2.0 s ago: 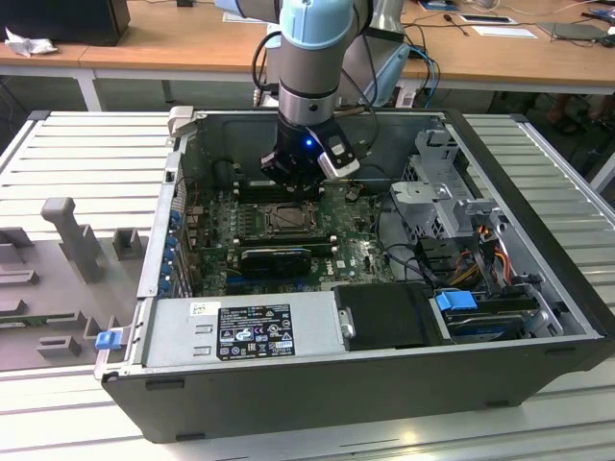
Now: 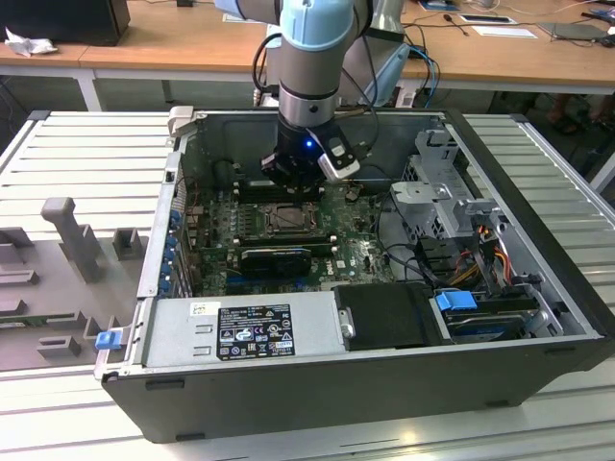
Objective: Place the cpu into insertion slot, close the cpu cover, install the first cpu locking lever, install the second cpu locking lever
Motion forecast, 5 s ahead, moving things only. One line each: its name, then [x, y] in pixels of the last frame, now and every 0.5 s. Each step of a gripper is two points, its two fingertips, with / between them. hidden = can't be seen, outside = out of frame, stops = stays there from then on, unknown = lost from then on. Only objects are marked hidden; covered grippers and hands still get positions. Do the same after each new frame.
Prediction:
gripper: [298, 202]/[297, 202] [298, 198]/[298, 198] [298, 199]/[298, 199] [298, 200]/[298, 200] [299, 198]/[298, 198] [299, 190]/[299, 190] [300, 195]/[300, 195] [301, 204]/[301, 204] [302, 207]/[302, 207] [302, 213]/[302, 213] [300, 220]/[300, 220]

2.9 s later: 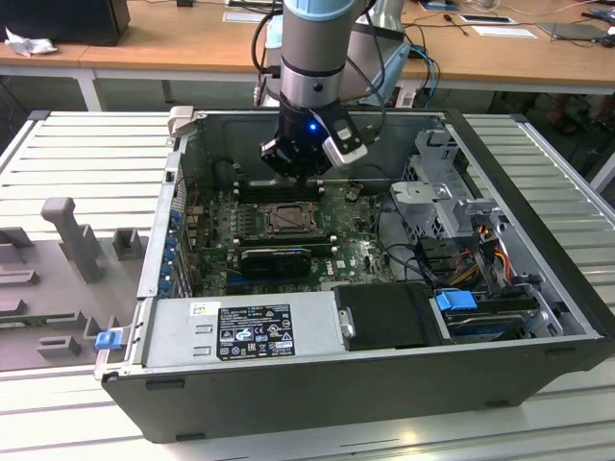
gripper: [300, 193]/[299, 193] [301, 202]/[301, 202] [302, 207]/[302, 207] [302, 212]/[302, 212] [300, 219]/[300, 219] [296, 222]/[295, 222] [284, 223]/[284, 223] [278, 225]/[278, 226] [278, 230]/[277, 230] [274, 232]/[274, 232] [269, 233]/[268, 233]

